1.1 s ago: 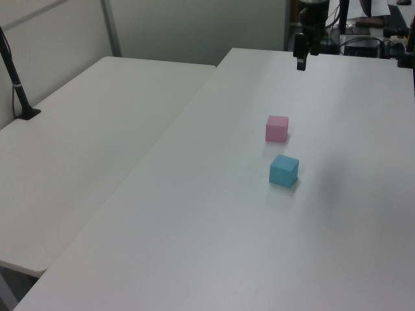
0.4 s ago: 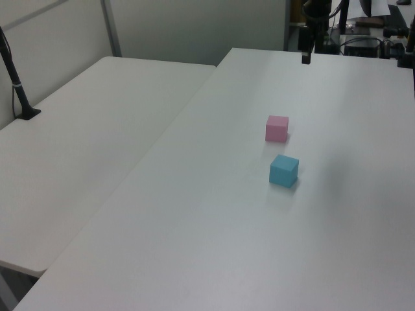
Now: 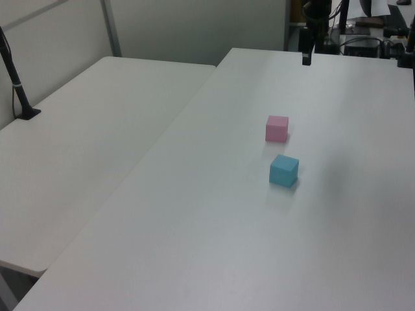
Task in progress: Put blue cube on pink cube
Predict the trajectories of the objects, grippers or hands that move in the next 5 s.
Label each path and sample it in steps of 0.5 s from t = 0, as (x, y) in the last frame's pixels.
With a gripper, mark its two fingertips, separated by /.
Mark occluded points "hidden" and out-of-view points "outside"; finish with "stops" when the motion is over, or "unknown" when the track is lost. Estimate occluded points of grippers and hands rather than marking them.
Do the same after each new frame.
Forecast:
blue cube: (284, 170) (284, 170) (284, 170) (284, 170) (284, 170) (284, 170) (284, 170) (284, 170) (284, 170) (282, 172) (278, 158)
gripper: (319, 52)/(307, 65) (317, 54)/(306, 67) (314, 58)/(302, 71) (305, 71)/(295, 86) (300, 94)/(288, 111) (293, 101)/(279, 117) (290, 133)/(277, 149) (296, 155)/(286, 173) (294, 164)/(283, 182) (291, 169)/(285, 181) (286, 160)/(280, 172)

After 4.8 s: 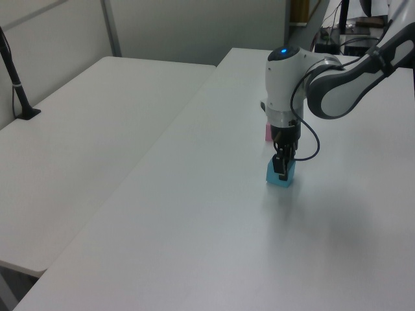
blue cube: (281, 170) (276, 142) (284, 108) (286, 80) (290, 61) (281, 64) (274, 88) (277, 111) (277, 113) stops
gripper: (290, 168)/(284, 180) (285, 139)/(278, 151) (294, 102)/(286, 113) (297, 81)/(289, 91) (300, 58)/(293, 66) (290, 61)/(282, 69) (282, 88)/(275, 96) (286, 108)/(279, 117) (286, 112)/(280, 121) (288, 107)/(278, 121) (290, 67)/(279, 80)

